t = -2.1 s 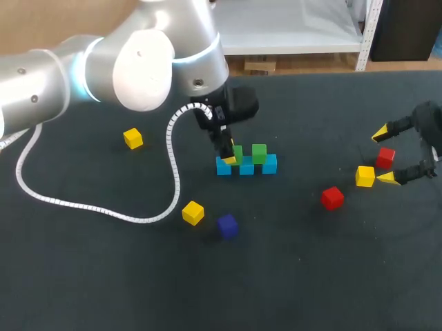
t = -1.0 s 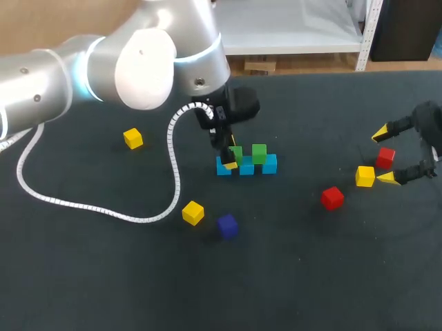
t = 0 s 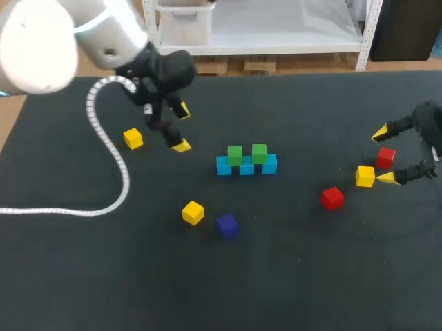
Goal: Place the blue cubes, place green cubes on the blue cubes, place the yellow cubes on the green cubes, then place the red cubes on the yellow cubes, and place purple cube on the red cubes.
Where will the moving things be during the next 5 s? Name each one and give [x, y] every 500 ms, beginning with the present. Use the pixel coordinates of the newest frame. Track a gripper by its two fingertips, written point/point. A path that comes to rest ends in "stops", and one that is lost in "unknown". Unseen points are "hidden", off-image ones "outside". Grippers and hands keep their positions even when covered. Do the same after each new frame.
robot's left gripper: [184, 117]/[184, 147] [136, 117]/[135, 149] [101, 120]/[99, 151] [85, 121]/[82, 154] [85, 120]/[82, 153] [99, 123]/[95, 156] [125, 143]/[112, 178] [169, 169]/[148, 204] [191, 183]/[169, 216] [196, 193]/[174, 225] [201, 193]/[176, 223]

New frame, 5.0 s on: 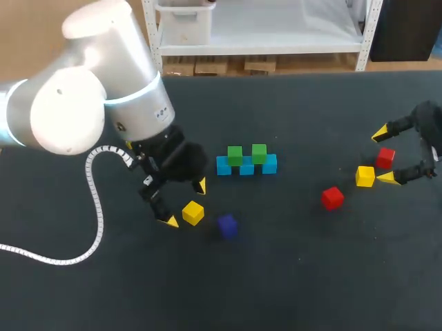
yellow cube: [193, 213] [193, 214] [190, 194] [193, 163] [217, 143] [238, 141] [249, 140] [249, 141] [248, 142] stops
robot's left gripper: [201, 193]/[176, 223] [197, 205]/[188, 215] [194, 187]/[188, 198] [193, 144]/[190, 155] [219, 132]/[218, 142] [242, 131]/[241, 141] [251, 130]/[250, 140] [247, 131]/[248, 140] [247, 133]/[248, 142] stops

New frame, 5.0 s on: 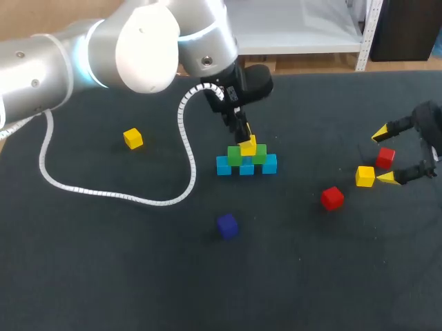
robot's left gripper: [247, 136]/[248, 145] [246, 134]/[247, 143] [246, 134]/[247, 143] [246, 134]/[247, 143] [247, 135]/[248, 144] [246, 135]/[247, 146] [246, 124]/[249, 151] [232, 102]/[228, 132] [173, 98]/[151, 127] [136, 106]/[105, 130] [136, 110]/[103, 131]

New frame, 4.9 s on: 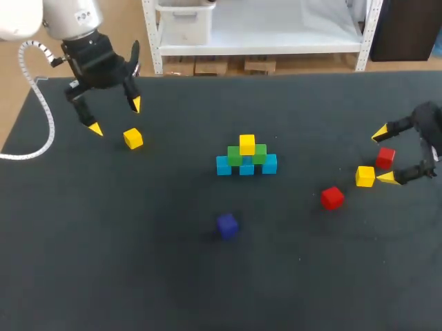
yellow cube: [133, 139] [133, 139] [133, 139] [133, 139] [133, 139] [136, 134] [142, 122] [166, 122] [188, 127] [208, 133] [219, 137]
robot's left gripper: [136, 111]/[102, 132] [143, 110]/[110, 130] [148, 116]/[117, 134] [149, 125]/[117, 142] [148, 129]/[119, 145] [138, 134]/[127, 140] [142, 118]/[134, 125] [168, 116]/[166, 125] [192, 123]/[192, 133] [207, 126]/[207, 138] [218, 129]/[219, 141]

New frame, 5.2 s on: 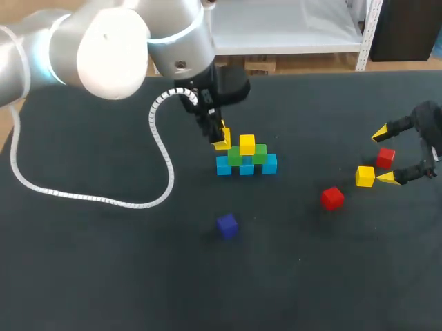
yellow cube: [222, 139] [225, 141] [228, 142] [229, 142] [231, 144] stops
robot's left gripper: [221, 132]/[222, 143] [224, 135]/[224, 145] [227, 136]/[227, 146] [229, 135]/[229, 146] [230, 137]/[230, 147] stops

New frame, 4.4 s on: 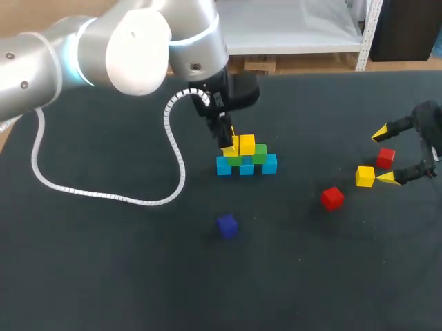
robot's left gripper: [230, 138]/[231, 149] [230, 137]/[231, 149] [232, 137]/[232, 148] [229, 127]/[230, 152] [201, 108]/[198, 137] [140, 108]/[138, 138] [97, 111]/[95, 142] [95, 111]/[90, 144] stops
robot's right gripper: [379, 177]/[375, 140] [379, 177]/[375, 140] [379, 177]/[375, 140] [379, 177]/[375, 140] [379, 177]/[375, 140] [379, 177]/[375, 140] [379, 177]/[375, 140] [383, 175]/[379, 137] [373, 189]/[371, 153] [370, 195]/[368, 161] [371, 186]/[369, 161]

